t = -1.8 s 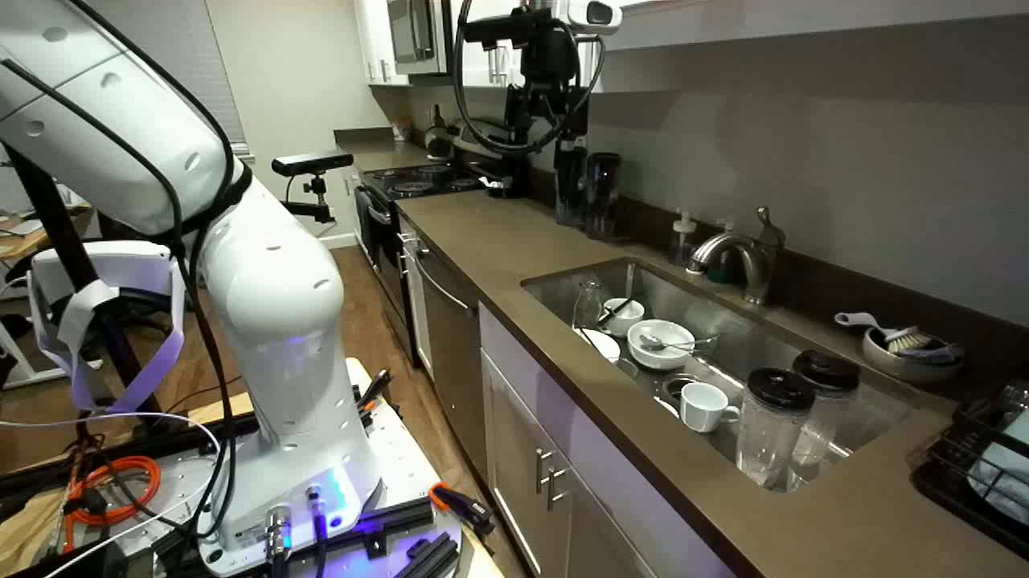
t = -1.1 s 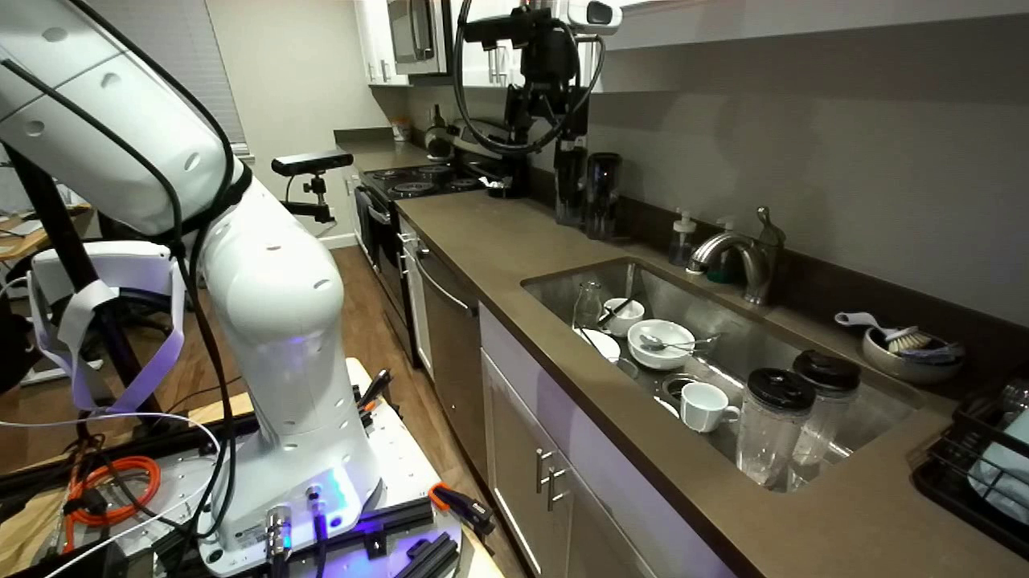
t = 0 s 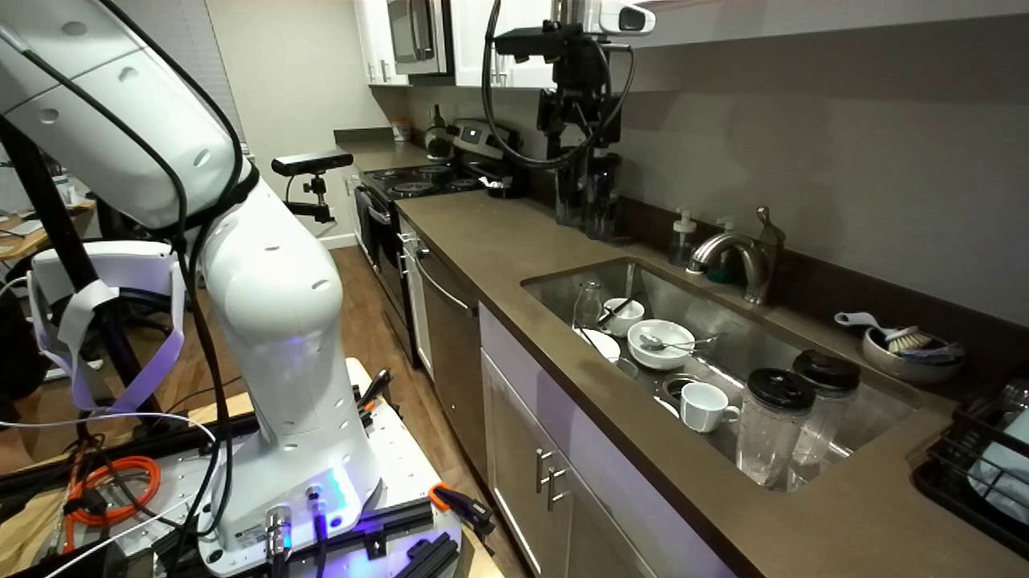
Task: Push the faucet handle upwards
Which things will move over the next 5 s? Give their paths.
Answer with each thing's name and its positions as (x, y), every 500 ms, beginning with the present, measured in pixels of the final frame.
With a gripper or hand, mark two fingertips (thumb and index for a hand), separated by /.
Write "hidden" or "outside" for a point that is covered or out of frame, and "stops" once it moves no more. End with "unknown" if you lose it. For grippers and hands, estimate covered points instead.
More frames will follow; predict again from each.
gripper: (594, 174)/(557, 164) (610, 205)/(579, 185) (612, 244)/(591, 220) (604, 245)/(584, 227) (620, 225)/(600, 206) (728, 193)/(698, 175) (758, 186)/(725, 170) (759, 193)/(726, 177) (761, 192)/(727, 179) (746, 198)/(729, 192) (729, 216)/(728, 215)

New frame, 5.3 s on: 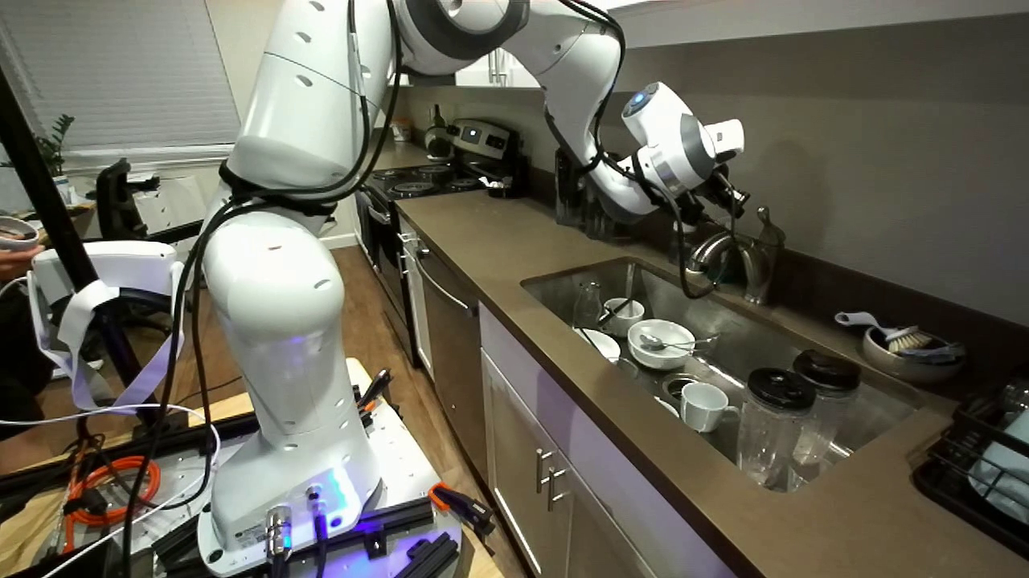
gripper: (740, 214)/(738, 214) (744, 217)/(742, 217) (755, 217)/(753, 216) (763, 224)/(761, 223) (787, 211)/(785, 211) (806, 190)/(804, 189) (793, 205)/(791, 204) (793, 214)/(792, 214) (779, 216)/(778, 216) (766, 215)/(764, 215) (755, 214)/(754, 213)

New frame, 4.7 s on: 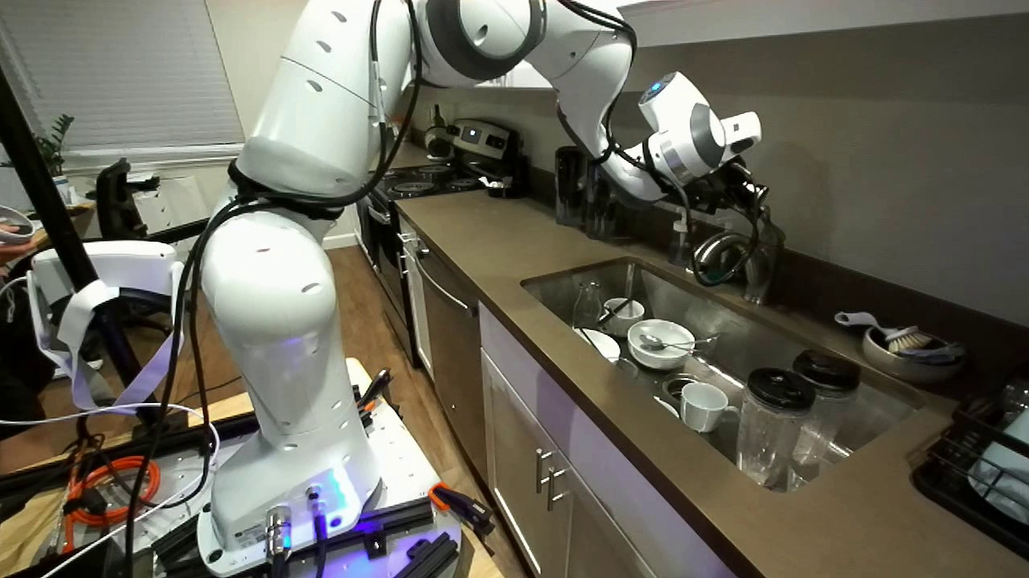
human hand: (15, 226)/(37, 239) (16, 226)/(39, 239) (18, 227)/(40, 240) (21, 229)/(42, 244) (23, 233)/(42, 249) (27, 240)/(39, 258) (29, 242)/(39, 259) (32, 242)/(39, 260) (31, 238)/(42, 254) (29, 232)/(46, 247) (27, 225)/(50, 239)

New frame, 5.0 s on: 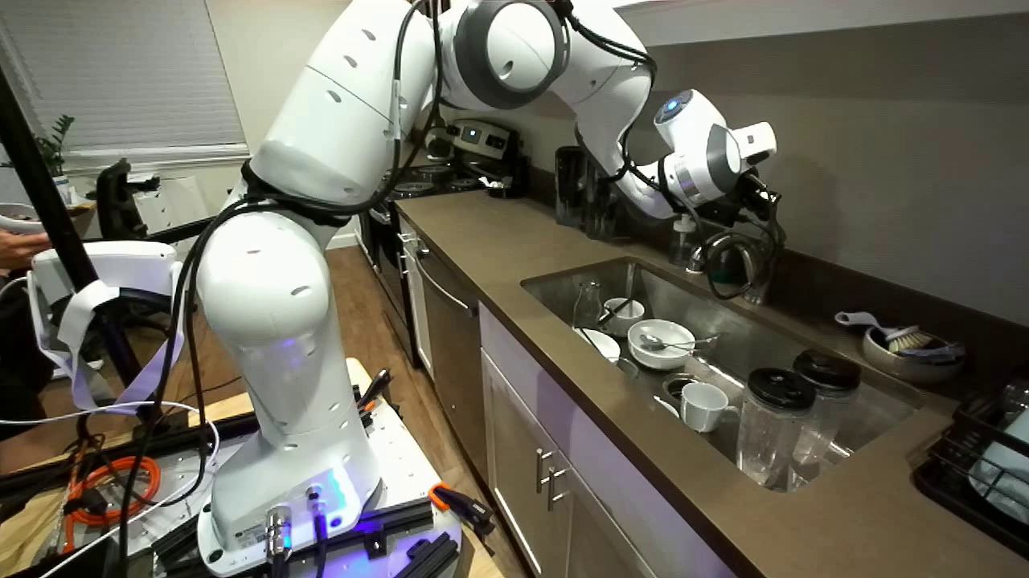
human hand: (27, 225)/(50, 239) (26, 226)/(49, 241) (24, 226)/(47, 242) (15, 225)/(34, 236) (5, 223)/(21, 231) outside outside outside outside outside outside
gripper: (769, 217)/(768, 216) (787, 186)/(785, 185) (794, 176)/(792, 176) (795, 176)/(794, 175) (798, 173)/(795, 172) (807, 176)/(785, 172) (798, 184)/(760, 176) (784, 187)/(746, 179) (763, 196)/(728, 185) (759, 195)/(723, 187) (735, 191)/(703, 187)

